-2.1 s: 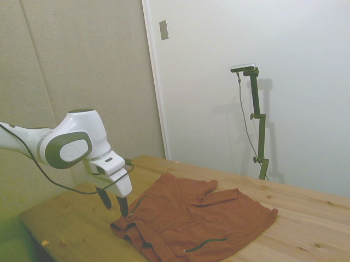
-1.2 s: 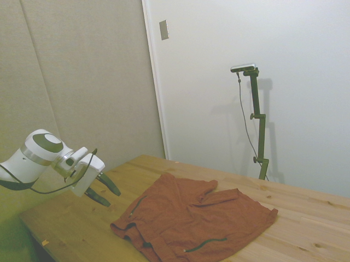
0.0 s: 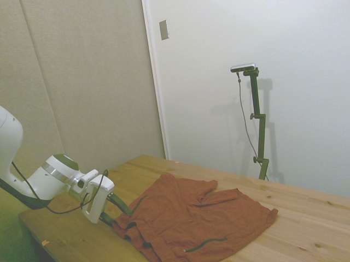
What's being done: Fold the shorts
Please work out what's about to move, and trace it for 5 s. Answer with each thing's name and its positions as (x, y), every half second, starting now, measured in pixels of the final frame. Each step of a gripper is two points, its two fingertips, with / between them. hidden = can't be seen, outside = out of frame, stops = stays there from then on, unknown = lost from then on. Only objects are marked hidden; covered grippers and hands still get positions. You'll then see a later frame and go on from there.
rust-red shorts: (193, 219) (193, 219) (193, 219) (193, 219) (192, 219) (190, 218) (189, 219) (191, 220) (191, 223) (192, 225) (194, 226)
gripper: (130, 214)/(123, 227) (128, 213)/(122, 223) (125, 218)/(121, 224) (124, 222)/(123, 222) (131, 205)/(131, 205) (128, 192)/(128, 192) (134, 190)/(134, 190) (148, 187)/(148, 187) (147, 189)/(147, 189) (150, 207)/(150, 207) (155, 229)/(155, 229)

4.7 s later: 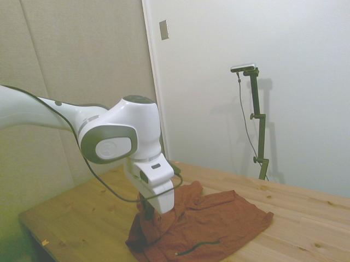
gripper: (150, 222)/(150, 222) (156, 233)/(156, 233) (169, 260)/(169, 260) outside/(170, 261) outside/(166, 256) outside/(149, 247) (161, 227)/(142, 211) (147, 200)/(132, 202) (140, 193)/(126, 206) (135, 194)/(124, 211) (138, 199)/(127, 215)

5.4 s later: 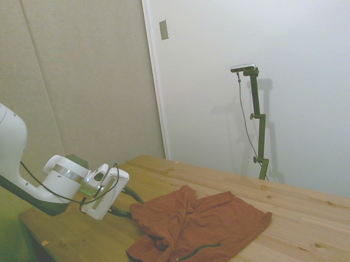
rust-red shorts: (196, 228) (196, 228) (197, 227) (197, 227) (201, 228) (204, 230) stops
gripper: (143, 202)/(133, 216) (146, 206)/(142, 212) (145, 209)/(144, 209) (159, 195)/(159, 195) (188, 179)/(188, 179) (220, 187)/(220, 187) (222, 208)/(222, 208) (229, 198)/(229, 198) (229, 196)/(229, 196) (234, 191)/(234, 191) (242, 194)/(242, 194)

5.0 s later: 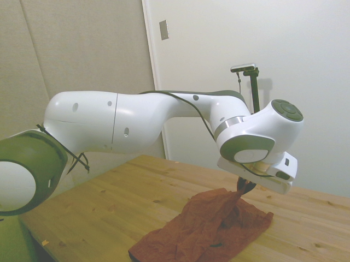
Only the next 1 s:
gripper: (242, 194)/(242, 194) (253, 195)/(247, 192) (248, 193)/(233, 184)

